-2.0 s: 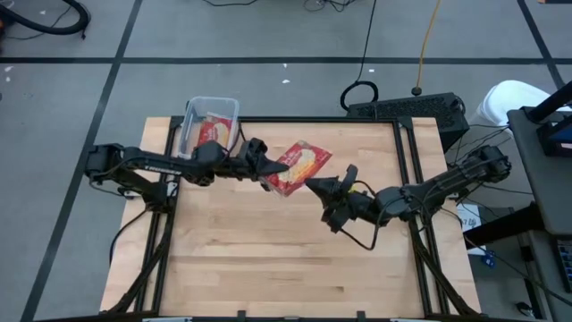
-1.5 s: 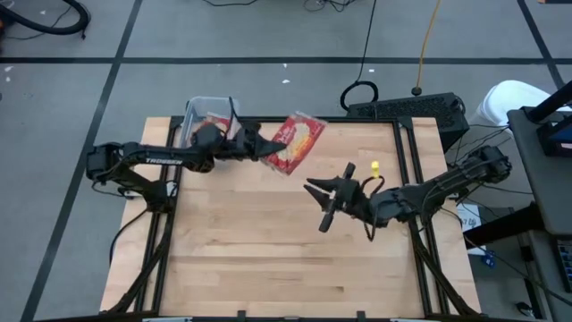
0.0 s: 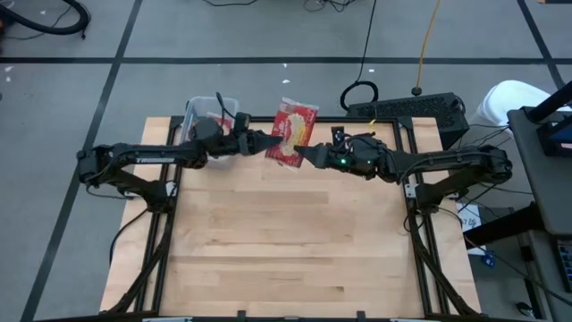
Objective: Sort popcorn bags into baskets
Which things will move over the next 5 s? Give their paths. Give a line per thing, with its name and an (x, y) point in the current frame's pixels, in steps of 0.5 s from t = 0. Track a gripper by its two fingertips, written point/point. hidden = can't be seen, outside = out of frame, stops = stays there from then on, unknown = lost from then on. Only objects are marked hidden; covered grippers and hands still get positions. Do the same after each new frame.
red popcorn bag: (291, 133) (288, 145) (287, 149) (284, 143) (269, 123) (249, 105) (238, 102) (226, 112) (214, 121) (210, 127) (213, 132)
robot's left gripper: (285, 138)/(283, 139) (273, 151)/(270, 150) (275, 149)/(274, 150) (275, 149)/(275, 149) (258, 124)/(258, 124) (235, 105)/(235, 105) (227, 105)/(227, 104) (213, 103)/(213, 103) (199, 122)/(199, 122) (204, 122)/(205, 123) (203, 124)/(206, 124)
robot's right gripper: (294, 146)/(295, 146) (293, 161)/(293, 161) (293, 162)/(293, 162) (293, 162)/(293, 161) (294, 159)/(298, 158) (295, 155)/(301, 155) (298, 148)/(304, 148) (302, 141)/(308, 143) (301, 144)/(307, 146) (301, 145)/(307, 146) (299, 149)/(306, 148)

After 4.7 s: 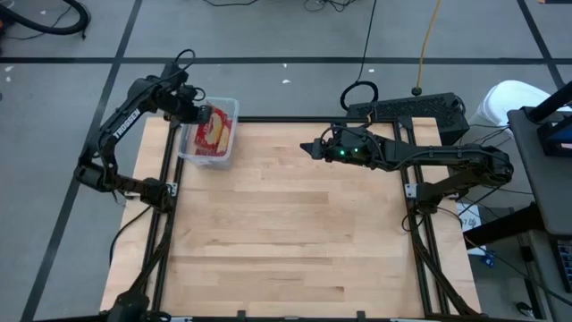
robot's left gripper: (204, 123)/(205, 123) (199, 126)/(207, 126) (210, 115)/(212, 117) (228, 128)/(229, 128) (237, 148)/(238, 150) (249, 170)/(249, 170) (239, 182)/(239, 183) (239, 184)/(239, 184) (234, 179)/(234, 179) stops
robot's right gripper: (301, 145)/(307, 145) (301, 152)/(307, 149) (326, 152)/(328, 145) (346, 147)/(346, 147) (352, 151)/(352, 151) (363, 159)/(363, 159) (354, 171)/(354, 171) (351, 177)/(351, 177) (353, 180)/(353, 180) (354, 187)/(354, 187) (357, 186)/(357, 186)

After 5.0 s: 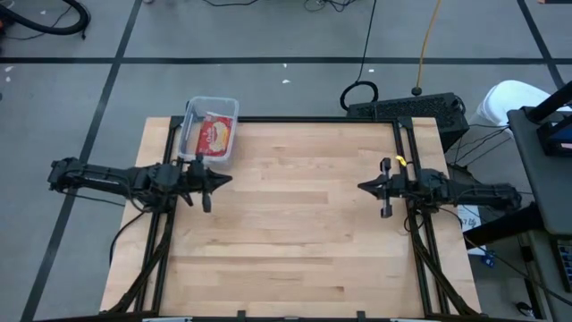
robot's left gripper: (233, 179)/(233, 179) (225, 177)/(225, 177) (226, 182)/(226, 182) (222, 180)/(222, 180) (224, 187)/(224, 187) stops

